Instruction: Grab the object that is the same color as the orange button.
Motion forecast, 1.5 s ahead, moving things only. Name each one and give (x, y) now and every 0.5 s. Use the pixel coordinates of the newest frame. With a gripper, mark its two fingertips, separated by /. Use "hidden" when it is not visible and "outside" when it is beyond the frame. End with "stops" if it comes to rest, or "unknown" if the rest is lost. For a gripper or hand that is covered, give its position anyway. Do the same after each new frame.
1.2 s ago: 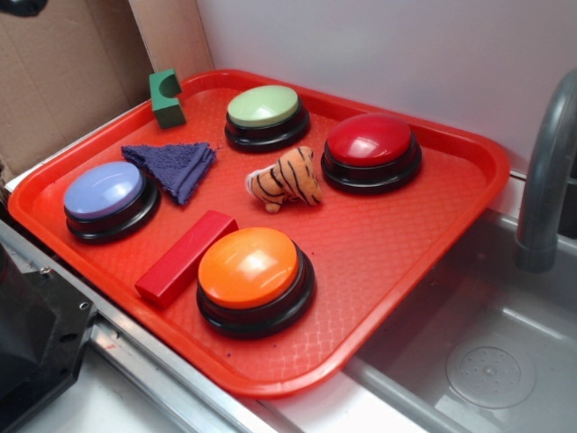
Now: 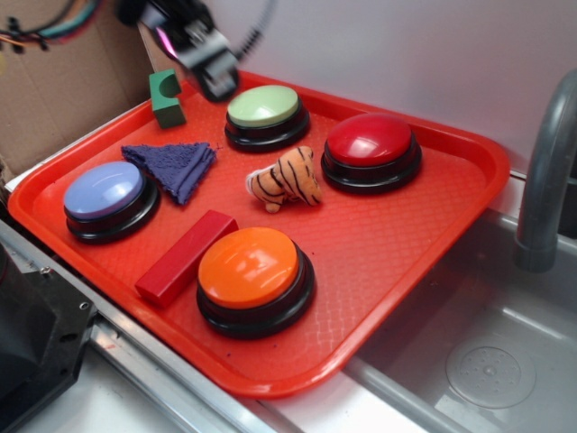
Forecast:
robot's right gripper: (186, 62)/(218, 92) (261, 125)/(293, 160) (282, 164)/(314, 198) (273, 172)/(296, 197)

